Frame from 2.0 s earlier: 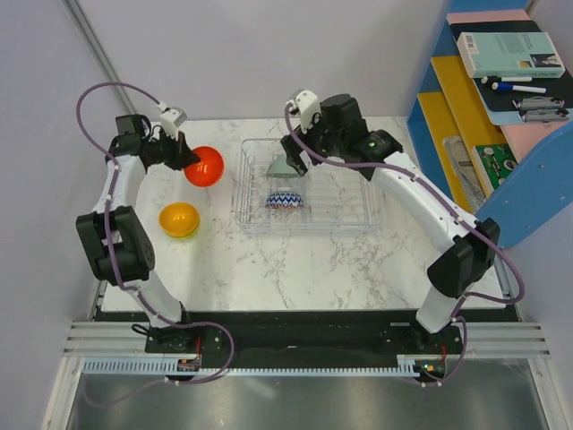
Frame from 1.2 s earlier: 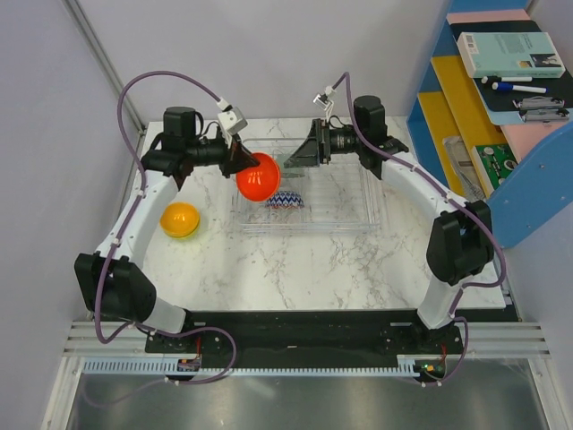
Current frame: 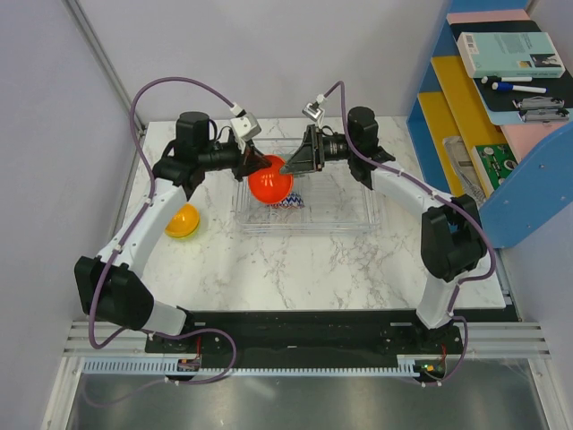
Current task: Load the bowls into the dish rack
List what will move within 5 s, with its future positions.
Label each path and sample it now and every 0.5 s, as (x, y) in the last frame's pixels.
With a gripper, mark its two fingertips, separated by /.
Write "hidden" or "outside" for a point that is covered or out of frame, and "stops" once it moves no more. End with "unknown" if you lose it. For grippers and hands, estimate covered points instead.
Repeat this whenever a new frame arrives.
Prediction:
red-orange bowl: (270, 179) (269, 183) (272, 186) (311, 160) (336, 161) (350, 170) hidden (348, 171) (348, 172) hidden hidden
robot's left gripper: (271, 162)/(271, 162) (269, 160)/(270, 161) (245, 136)/(262, 162) (170, 161)/(195, 172) (148, 188)/(174, 191) (149, 190)/(174, 193) (149, 190)/(175, 193) (149, 189)/(175, 192) (150, 190)/(175, 193) stops
robot's right gripper: (280, 172)/(280, 173) (279, 172)/(279, 173) (280, 180)/(281, 182) (312, 148)/(324, 144) (332, 161)/(351, 147) (340, 172)/(357, 156) (339, 180)/(353, 163) (338, 179)/(350, 162) (334, 185)/(349, 163) (328, 188)/(344, 166) (336, 178)/(352, 155)

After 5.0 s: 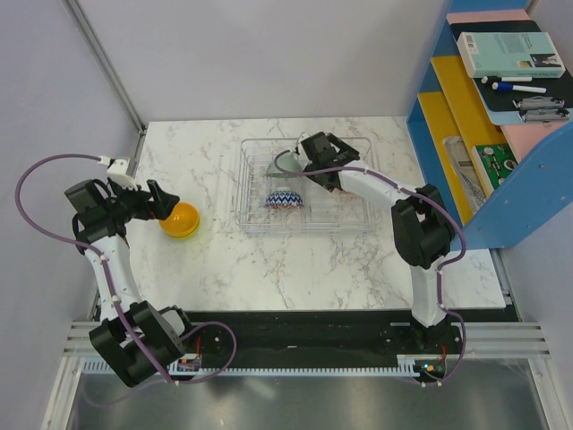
yellow-orange bowl: (179, 219) (179, 219) (179, 219) (179, 219) (179, 219) (182, 220) (182, 223) (183, 194) (244, 183) (273, 180) (278, 178)
robot's left gripper: (152, 193)/(177, 197) (152, 197)/(178, 201) (145, 204)/(172, 210) (143, 217)/(167, 221) (154, 217)/(173, 221) (157, 220)/(172, 222) (165, 218)/(165, 218) (165, 188)/(165, 188) (236, 171)/(236, 171) (270, 165)/(270, 165) (273, 163)/(273, 163)
robot's right gripper: (337, 178)/(353, 155) (349, 171)/(364, 149) (337, 172)/(356, 150) (326, 163)/(349, 140) (326, 173)/(347, 150) (326, 173)/(347, 149) (326, 173)/(348, 149) (318, 170)/(341, 149) (297, 162)/(310, 149) (289, 176)/(298, 170) (288, 179)/(294, 177)

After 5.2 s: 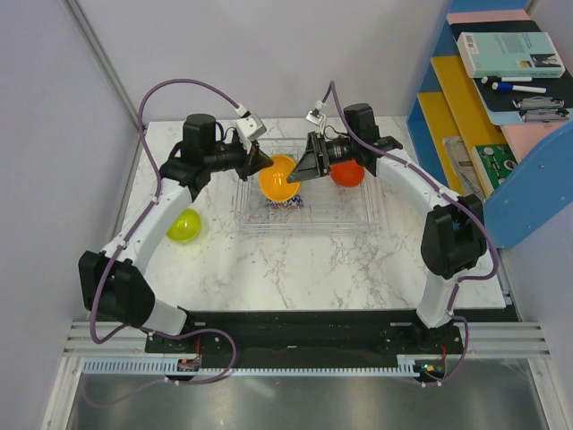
yellow-orange bowl: (279, 177) (278, 176) (290, 171) (327, 170) (351, 187) (356, 197) (353, 198) (350, 203) (349, 202) (351, 204) (352, 214)
robot's left gripper: (273, 161)/(273, 161) (272, 159)/(273, 160) (254, 148)/(271, 171) (168, 165)/(194, 173) (149, 194)/(176, 195) stops
robot's right gripper: (288, 180)/(292, 180) (288, 179)/(290, 180) (297, 173)/(302, 174) (328, 173)/(345, 168) (341, 193)/(361, 182) (349, 203)/(368, 191) (347, 204)/(365, 190) (340, 211)/(360, 192) (332, 191)/(355, 173) (343, 183)/(365, 168) (351, 191)/(373, 175)

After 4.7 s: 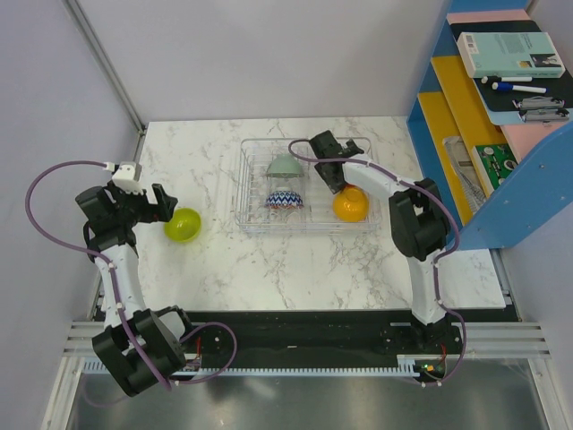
yellow-orange bowl: (351, 205) (352, 217) stops
lime green bowl: (183, 225) (183, 225) (183, 225) (183, 225) (183, 225) (186, 228) (190, 233) (192, 231) (196, 221) (229, 204) (264, 191)
robot's left gripper: (147, 196)/(175, 199) (146, 196)/(175, 198) (135, 201)/(165, 200) (149, 214)/(176, 219) (158, 226)/(183, 234) (167, 228)/(176, 231) (176, 226)/(176, 226) (178, 223)/(178, 223) (181, 211)/(181, 211) (211, 180)/(211, 180) (260, 176)/(260, 176)
robot's right gripper: (345, 185)/(367, 169) (352, 196)/(373, 179) (352, 187)/(374, 169) (354, 167)/(378, 150) (361, 174)/(383, 158) (359, 173)/(382, 157) (361, 175)/(383, 159) (361, 164)/(383, 149) (352, 168)/(377, 152) (305, 166)/(325, 154) (290, 178)/(298, 175)

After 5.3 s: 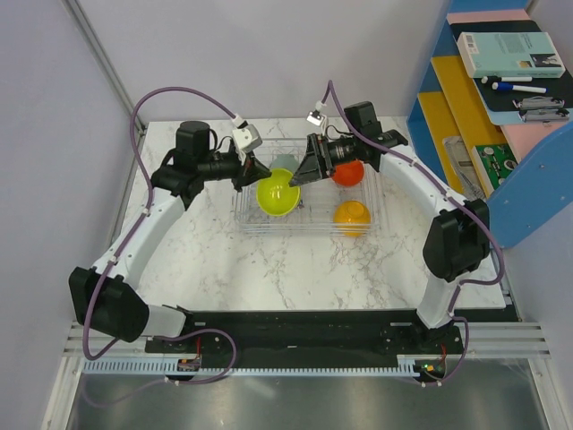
lime green bowl: (278, 192) (278, 185) (278, 185) (282, 183) (302, 176) (337, 175) (331, 184) hidden hidden (328, 189) (325, 195)
robot's left gripper: (271, 173)/(271, 173) (272, 165)/(272, 165) (272, 165)/(272, 165) (271, 163)/(273, 166) (228, 143)/(247, 164) (168, 176)/(192, 184) (157, 187)/(182, 191) (156, 187)/(181, 191) (155, 187)/(180, 191) stops
robot's right gripper: (291, 183)/(297, 182) (291, 185)/(294, 185) (290, 188)/(291, 189) (289, 188)/(291, 188) (301, 182)/(309, 180) (336, 185)/(352, 173) (331, 192)/(345, 175) (326, 192)/(338, 173) (326, 193)/(338, 173) (324, 198)/(339, 174) (321, 202)/(336, 177)

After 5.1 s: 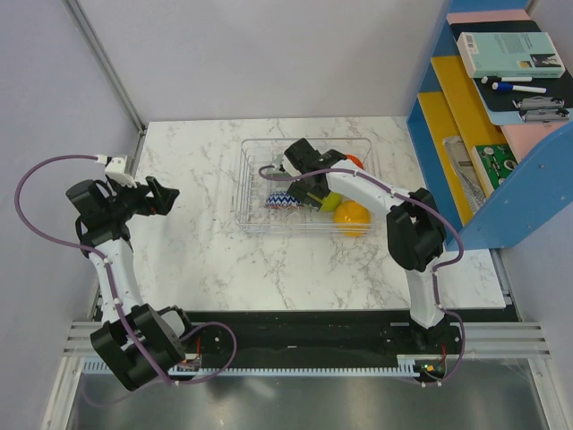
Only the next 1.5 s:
robot's left gripper: (151, 187)/(177, 190) (155, 180)/(179, 186) (186, 169)/(209, 184) unknown
robot's right gripper: (321, 202)/(335, 177) (311, 187)/(330, 162) (382, 140)/(418, 118) unknown

